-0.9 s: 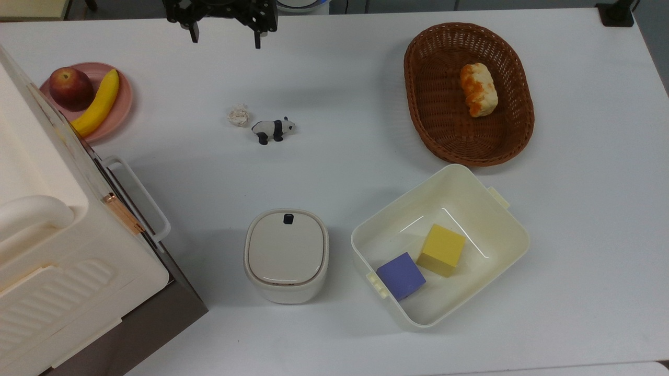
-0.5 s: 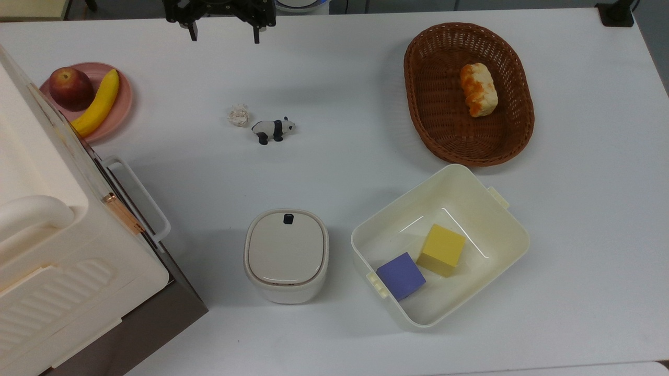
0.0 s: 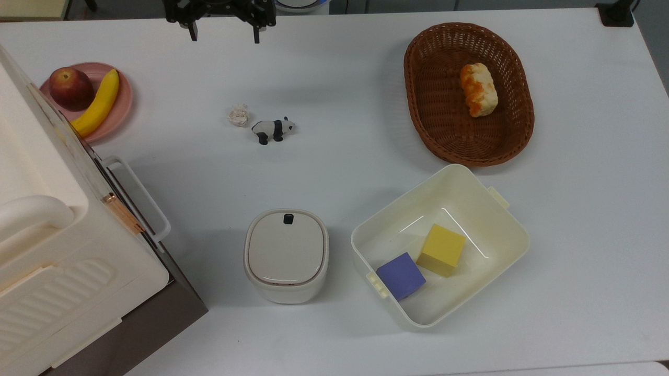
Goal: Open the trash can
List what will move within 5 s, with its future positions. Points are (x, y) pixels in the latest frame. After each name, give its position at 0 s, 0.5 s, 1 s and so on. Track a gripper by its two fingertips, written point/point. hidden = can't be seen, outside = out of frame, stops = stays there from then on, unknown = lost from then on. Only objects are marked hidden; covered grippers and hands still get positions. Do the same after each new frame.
white trash can lid: (286, 249) (286, 249) (286, 249) (286, 249) (286, 249) (286, 249) (286, 249) (286, 249) (286, 249) (286, 249) (282, 265)
gripper: (199, 40)/(255, 43) (207, 57)/(247, 58) (237, 102)/(238, 102) (275, 167)/(275, 167) (284, 199)/(285, 199) (283, 214)/(284, 213) (282, 222)/(282, 222) (284, 224)/(285, 224) (285, 225)/(285, 225) (284, 225)/(285, 225) (266, 174)/(275, 174)

